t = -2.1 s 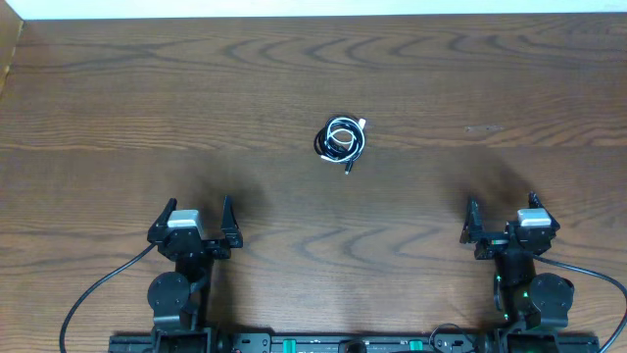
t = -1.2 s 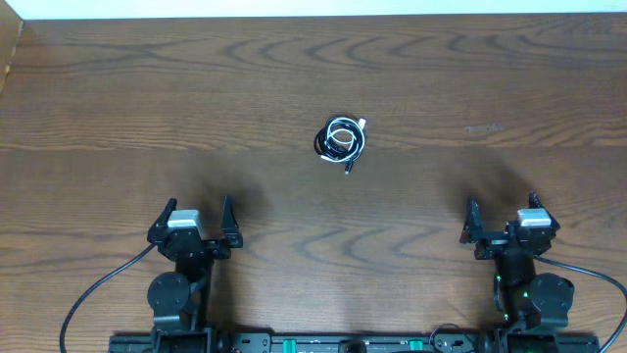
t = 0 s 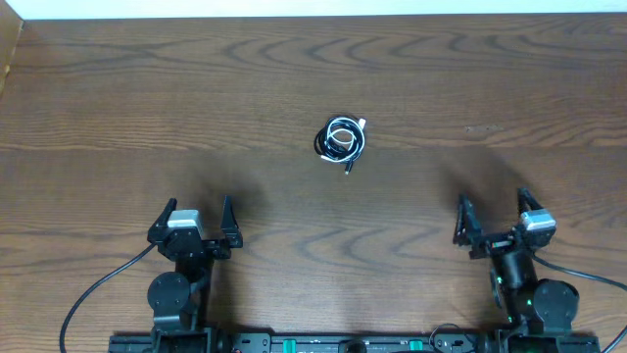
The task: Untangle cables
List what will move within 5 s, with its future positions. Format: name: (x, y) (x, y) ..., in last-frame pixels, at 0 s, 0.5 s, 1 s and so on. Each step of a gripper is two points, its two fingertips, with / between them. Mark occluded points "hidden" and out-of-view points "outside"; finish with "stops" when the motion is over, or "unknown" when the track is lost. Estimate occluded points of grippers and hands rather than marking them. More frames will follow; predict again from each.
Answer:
white cable: (344, 139) (344, 139) (344, 139) (344, 139) (344, 139) (344, 139) (344, 139) (344, 139) (339, 138) (320, 132) (299, 120)
thick black cable: (338, 141) (338, 141) (338, 141) (338, 141) (338, 141) (338, 141) (338, 141) (338, 141) (335, 140) (320, 136) (305, 134)
thin black cable: (339, 143) (339, 143) (339, 143) (339, 143) (339, 143) (339, 143) (339, 143) (339, 143) (336, 142) (320, 137) (303, 134)
robot's left gripper: (177, 201)/(228, 199) (177, 201)/(228, 199) (177, 201)/(228, 199) (177, 201)/(228, 199) (184, 199)/(234, 199) (197, 182)/(248, 194) (222, 142)/(264, 137) (257, 169)/(292, 152) (253, 171)/(289, 155) (255, 174)/(290, 151) (260, 172)/(290, 145)
robot's right gripper: (460, 196)/(513, 186) (494, 221)/(572, 198) (464, 147)/(529, 110) (416, 167)/(425, 128) (362, 187)/(401, 181) (362, 158)/(403, 153) (361, 132)/(402, 129) (345, 135)/(380, 139) (357, 138)/(359, 139) (335, 127)/(335, 127) (304, 111)/(304, 111)

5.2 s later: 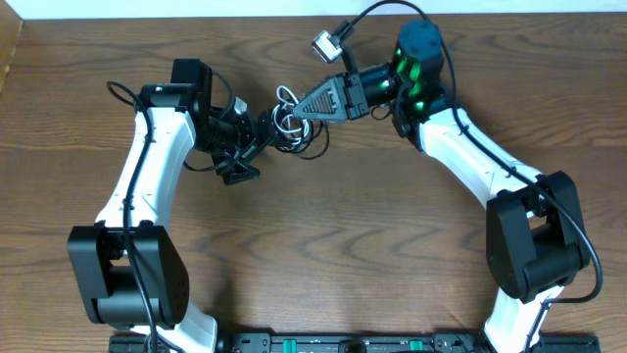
white cable: (291, 115) (301, 131) (310, 135) (314, 135) (315, 135) (315, 135) (315, 135) (315, 138) (314, 141) (318, 139) (333, 131)
thick black cable: (299, 133) (304, 147) (313, 154) (318, 155) (318, 155) (318, 155) (318, 155) (318, 155) (318, 155) (321, 163) (325, 166)
thin black cable: (297, 132) (303, 148) (310, 153) (315, 153) (316, 153) (316, 153) (316, 153) (316, 153) (316, 153) (324, 152) (332, 156)
robot's left gripper: (260, 172)/(290, 145) (263, 162)/(264, 160) (246, 174)/(271, 155) (240, 178)/(277, 151) (255, 165)/(292, 141) (289, 141)/(328, 125) (306, 135)/(343, 119) (313, 143)/(337, 130) (329, 139)/(330, 138) (327, 114)/(328, 113) (350, 80)/(352, 80)
robot's right gripper: (296, 112)/(296, 112) (299, 106)/(299, 106) (315, 130)/(315, 130) (360, 162)/(389, 170) (344, 147)/(381, 156) (364, 144)/(392, 152) (362, 145)/(388, 151) (371, 148)/(397, 154) (370, 149)/(398, 155) (345, 143)/(368, 149) (336, 145)/(357, 149)

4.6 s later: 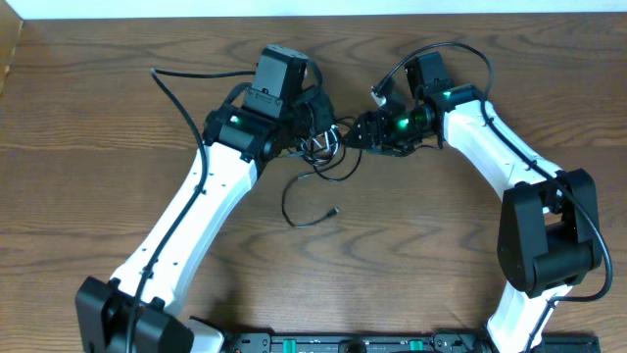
white cable: (319, 139) (337, 129) (287, 144) (259, 146) (261, 138) (258, 138) (255, 139) (245, 149) (320, 123) (271, 98) (296, 151)
thick black cable: (321, 165) (326, 167) (333, 163) (339, 159) stops
robot's left gripper: (330, 111)/(332, 111) (353, 69)/(355, 68) (241, 43)/(242, 42) (231, 57)/(231, 55) (231, 57)/(230, 55) (228, 59)/(228, 57) (203, 91)/(203, 89) (154, 139)/(161, 105) (189, 135)/(210, 105) (186, 118)/(209, 93) (209, 122)/(216, 79)
robot's right gripper: (343, 142)/(365, 148) (338, 146)/(361, 150) (356, 150)/(385, 155) (347, 139)/(372, 138) (303, 144)/(311, 106) (252, 142)/(257, 126) (257, 126)/(257, 126) (249, 129)/(249, 129) (270, 63)/(270, 63) (267, 67)/(267, 67) (263, 113)/(263, 113)

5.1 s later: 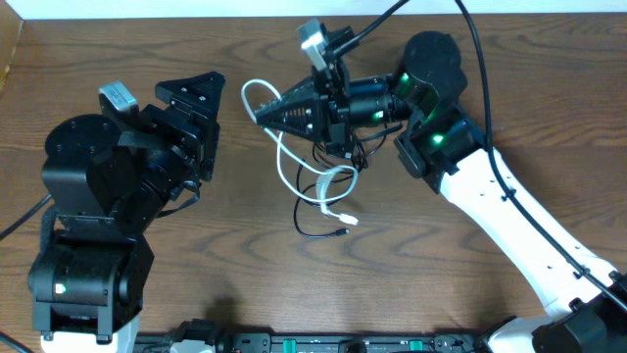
white cable: (301, 162) (268, 147) (290, 164) (282, 167) (277, 166) (269, 163) (283, 162) (270, 164) (256, 163) (211, 132) (199, 65)
robot's left gripper: (215, 122)/(219, 78) (222, 123)/(222, 77) (228, 125)/(223, 77) (238, 123)/(231, 82) (238, 116)/(233, 88) (238, 112)/(234, 93) (238, 113)/(234, 90) (235, 104)/(234, 99) (216, 108)/(215, 106) (177, 55)/(177, 53) outside
robot's right gripper: (260, 119)/(260, 119) (258, 125)/(258, 125) (250, 135)/(250, 135) (248, 140)/(248, 140) (248, 141)/(248, 141) (248, 140)/(248, 140) (252, 135)/(252, 135) (252, 136)/(252, 136) (254, 143)/(255, 129) (264, 142)/(277, 112) (319, 109)/(340, 95)

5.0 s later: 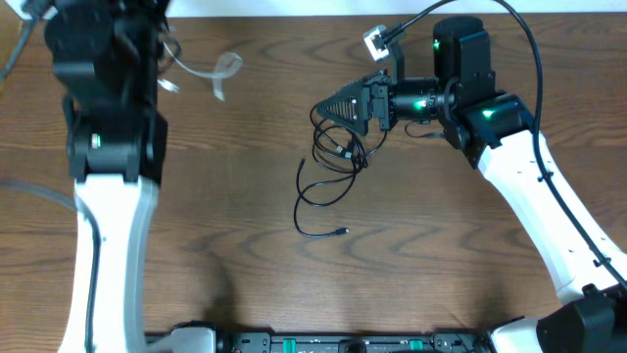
white cable: (199, 65) (178, 73) (158, 80) (137, 88) (141, 53) (149, 45) stops
robot's left gripper: outside outside (80, 17)/(81, 15) (143, 61)/(144, 60) outside (124, 21)/(136, 21) (76, 37)/(120, 27) (134, 43)/(171, 33) (217, 63)/(235, 42) (339, 109)/(368, 93) (347, 120)/(385, 102)
robot's right gripper: (319, 109)/(340, 95) (326, 109)/(352, 97) (339, 111)/(375, 103) (343, 117)/(380, 111) (343, 117)/(380, 111) (343, 124)/(380, 119) (340, 127)/(378, 121) (341, 130)/(378, 124) (389, 119)/(435, 120) (487, 132)/(536, 152) (484, 133)/(532, 154)

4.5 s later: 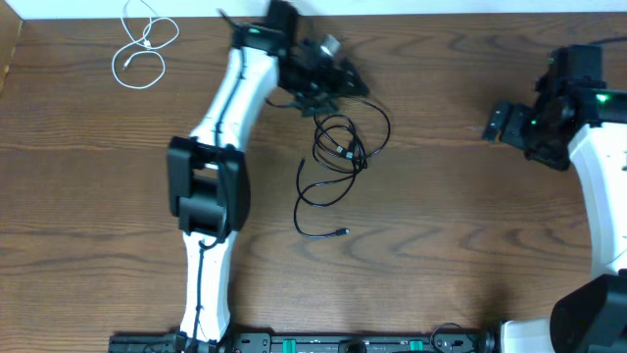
thick black cable: (341, 157) (341, 157) (341, 157) (338, 157) (349, 143) (380, 88) (350, 67) (355, 69) (328, 71) (310, 62) (309, 59)
thin black cable: (332, 161) (332, 161) (332, 161) (330, 160) (336, 154) (365, 130) (359, 128) (359, 172) (341, 171) (333, 162) (337, 146)
robot's left gripper: (339, 109)/(368, 93) (347, 120)/(385, 102) (359, 110)/(380, 98) (369, 104)/(371, 102) (388, 90)/(389, 89) outside outside outside outside outside outside
robot's right gripper: (487, 132)/(536, 152) (484, 133)/(532, 154) (480, 131)/(526, 152) (480, 131)/(526, 152) (474, 130)/(519, 151) (464, 128)/(506, 150) (429, 125)/(467, 140) (358, 121)/(395, 126) (337, 149)/(360, 148) (314, 141)/(339, 139) (343, 108)/(366, 114)

